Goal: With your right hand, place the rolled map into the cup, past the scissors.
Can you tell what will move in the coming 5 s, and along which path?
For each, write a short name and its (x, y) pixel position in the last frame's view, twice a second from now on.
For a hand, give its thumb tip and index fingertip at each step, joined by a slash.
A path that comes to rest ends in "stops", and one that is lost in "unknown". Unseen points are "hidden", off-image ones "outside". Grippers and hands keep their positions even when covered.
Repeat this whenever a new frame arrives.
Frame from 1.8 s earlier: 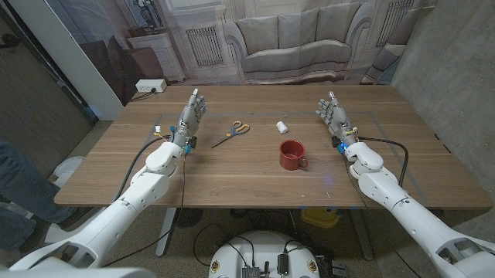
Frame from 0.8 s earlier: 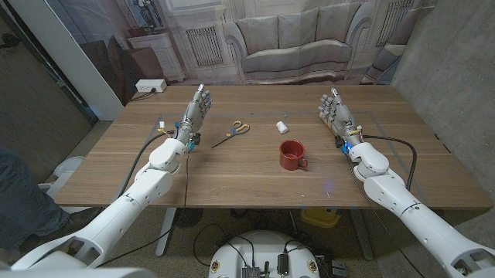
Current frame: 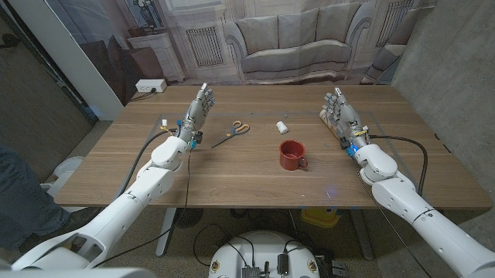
right robot hand: (336, 88)/(327, 94) (338, 86)/(329, 92) (342, 84)/(334, 90) (347, 85)/(338, 90) (350, 86)/(343, 91) (354, 89)/(348, 93) (360, 93)/(355, 97) (363, 96)/(359, 100) (363, 98)/(364, 103) (361, 101)/(367, 103) (359, 103)/(368, 104)

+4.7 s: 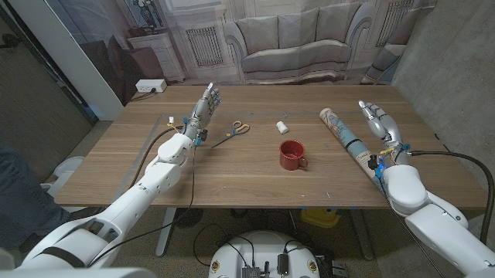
right robot hand: (360, 102)/(367, 103) (358, 103)/(368, 105) (357, 106)/(369, 107) (354, 109)/(370, 109) (351, 112)/(369, 111) (347, 115)/(367, 112) (345, 121)/(368, 114) (343, 127)/(368, 116) (344, 130)/(370, 119) (344, 134)/(370, 122) (344, 137)/(371, 126)

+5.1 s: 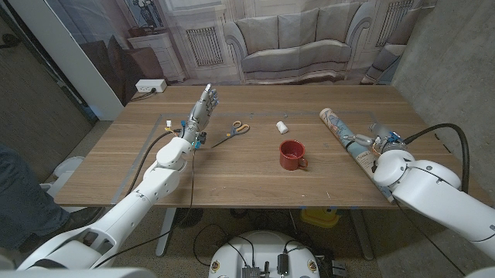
right robot hand: (343, 137)/(371, 127) (343, 140)/(371, 131) (343, 143)/(370, 135) (344, 146)/(370, 138) (344, 148)/(370, 141) (344, 151)/(370, 144) (345, 153)/(370, 145) (345, 155)/(370, 147) (347, 159)/(370, 148) stops

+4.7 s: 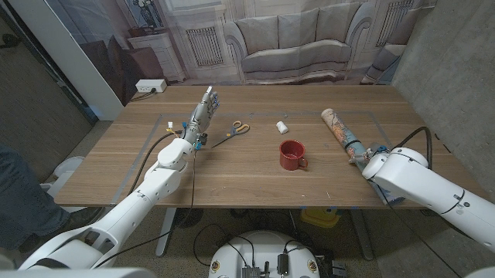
rolled map: (360, 154) (359, 154) (359, 154) (360, 153) (360, 152) (360, 148) (361, 143) (362, 137) (364, 130) (363, 123) (362, 116)
right robot hand: (349, 161)/(370, 148) (350, 161)/(369, 147) (351, 161)/(368, 147) (352, 160)/(367, 146) (352, 160)/(367, 145) (352, 155)/(368, 141) (353, 150)/(370, 136) (354, 144)/(371, 130) (356, 137)/(373, 124) (356, 131)/(373, 118) (354, 125)/(373, 113)

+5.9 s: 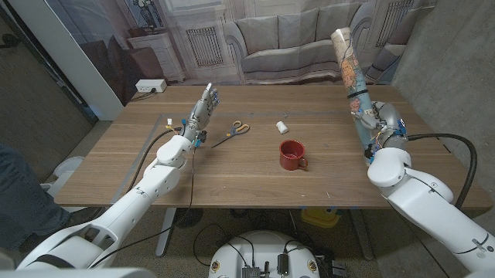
rolled map: (360, 103) (355, 94) (351, 85) (347, 77) (345, 72) (339, 69) (334, 67) (330, 66) (325, 67) (318, 69) (310, 72)
right robot hand: (352, 114)/(372, 104) (348, 108)/(369, 99) (344, 104)/(365, 95) (340, 100)/(361, 92) (336, 95)/(358, 89) (331, 92)/(353, 87) (327, 91)/(349, 85) (324, 93)/(346, 84) (322, 95)/(343, 83) (318, 99)/(338, 85) (314, 102)/(332, 87)

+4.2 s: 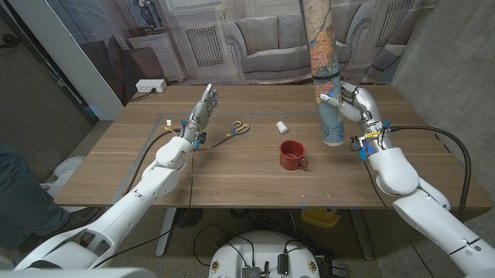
rolled map: (323, 68) (314, 70) (307, 73) (301, 76) (297, 81) (295, 87) (289, 95) (283, 103) (280, 109) (279, 114) (279, 119)
right robot hand: (321, 96)/(342, 83) (316, 100)/(336, 86) (312, 104)/(329, 87) (309, 107)/(324, 89) (307, 110)/(319, 91) (307, 114)/(315, 93) (304, 118)/(308, 97) (302, 121)/(302, 101) (299, 124)/(297, 105) (296, 127)/(294, 108) (293, 129)/(290, 111)

